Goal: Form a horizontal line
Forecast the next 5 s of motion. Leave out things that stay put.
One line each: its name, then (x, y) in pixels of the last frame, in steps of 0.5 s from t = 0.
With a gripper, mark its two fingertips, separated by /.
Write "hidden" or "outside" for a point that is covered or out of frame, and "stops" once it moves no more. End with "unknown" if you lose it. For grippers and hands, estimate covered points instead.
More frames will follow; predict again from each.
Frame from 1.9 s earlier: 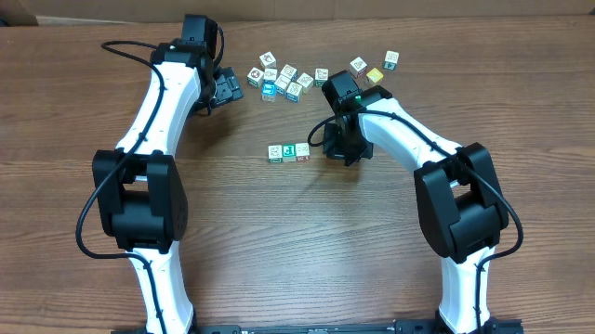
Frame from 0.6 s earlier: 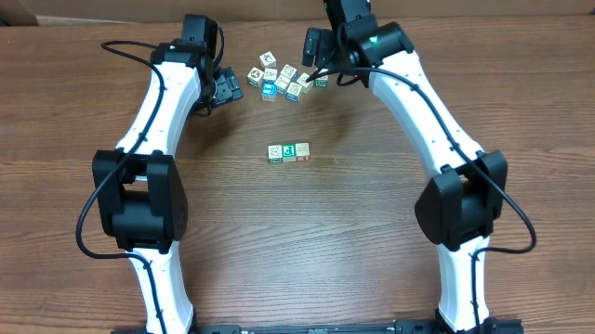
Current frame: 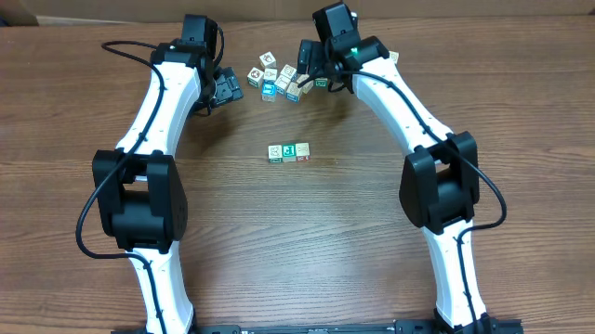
robot's right gripper: (307, 62)/(346, 67) (311, 72)/(339, 75) (314, 74)/(340, 77) (312, 68)/(338, 72) (315, 69)/(336, 73) (325, 69)/(345, 72) (318, 68)/(337, 72) (324, 76)/(339, 79) stops

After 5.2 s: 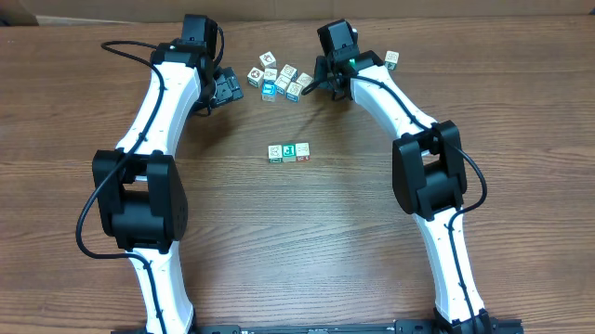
robot's right gripper: (322, 74)/(340, 76) (325, 73)/(339, 74) (325, 74)/(340, 75) (325, 74)/(340, 75) (324, 74)/(341, 75) (323, 74)/(342, 76) (324, 76)/(343, 77) (328, 76)/(339, 77) (329, 77)/(338, 78) (335, 82)/(343, 83) (338, 107)/(346, 107)

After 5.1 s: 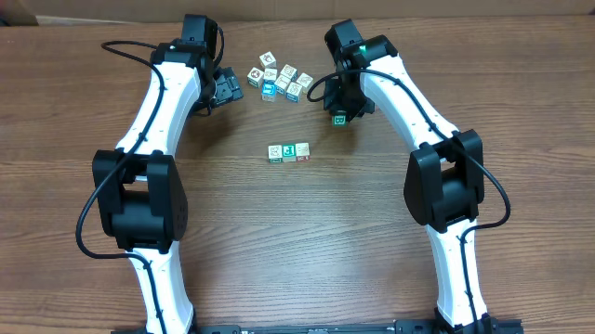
white block with green side: (338, 117) (332, 130) (329, 140) (330, 141) (330, 143) stops
robot's right gripper: (337, 113)/(346, 114) (328, 128)/(337, 128) (325, 137)/(338, 137) (324, 138)/(340, 139) (324, 142)/(335, 142) (324, 146)/(335, 146) (314, 145)/(339, 146) (312, 130)/(340, 131) (323, 125)/(350, 126) (347, 133)/(358, 134) (343, 140)/(354, 141)

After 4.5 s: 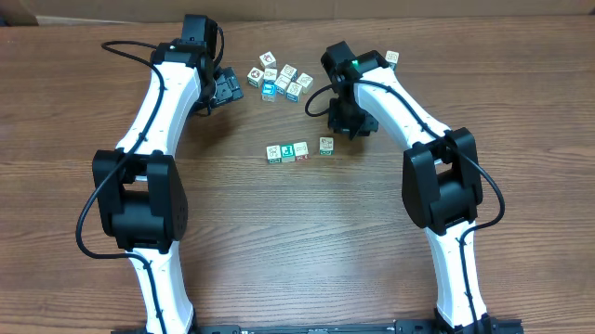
robot's right gripper: (347, 133)/(358, 134) (343, 140)/(354, 141) (341, 144)/(352, 145) (336, 147)/(347, 147) (334, 148)/(344, 148) (332, 149)/(343, 148) (329, 150)/(339, 149) (329, 145)/(340, 144) (325, 133)/(335, 132) (322, 137)/(332, 136) (320, 134)/(330, 134)

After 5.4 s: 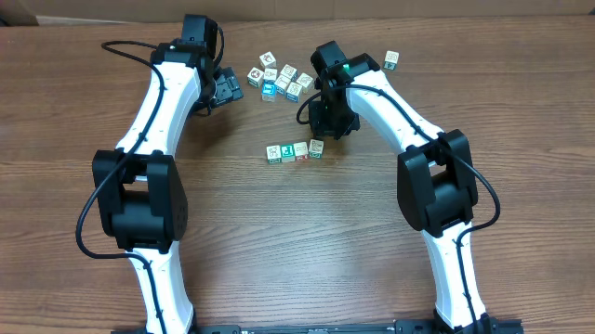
robot's right gripper: (319, 135)/(329, 134) (317, 137)/(327, 136) (317, 138)/(327, 137) (314, 138)/(324, 138) (312, 136)/(322, 136) (323, 125)/(332, 125) (338, 137)/(340, 137) (331, 143)/(333, 143) stops

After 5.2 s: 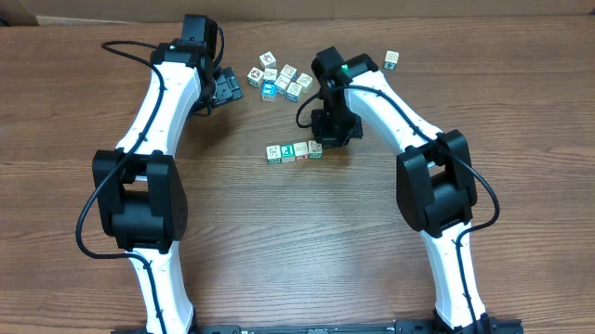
robot's left gripper: (190, 111)/(229, 95) (190, 111)/(229, 95) (190, 111)/(229, 95) (190, 111)/(229, 95) (199, 126)/(228, 115) (230, 164)/(230, 164) (248, 161)/(248, 161) (256, 156)/(256, 156) (262, 155)/(262, 155) stops
robot's right gripper: (327, 146)/(328, 146) (324, 147)/(328, 147) (329, 144)/(340, 143) (336, 139)/(341, 139) (338, 137)/(338, 137) (340, 142)/(340, 142) (337, 145)/(337, 145) (333, 148)/(333, 148) stops

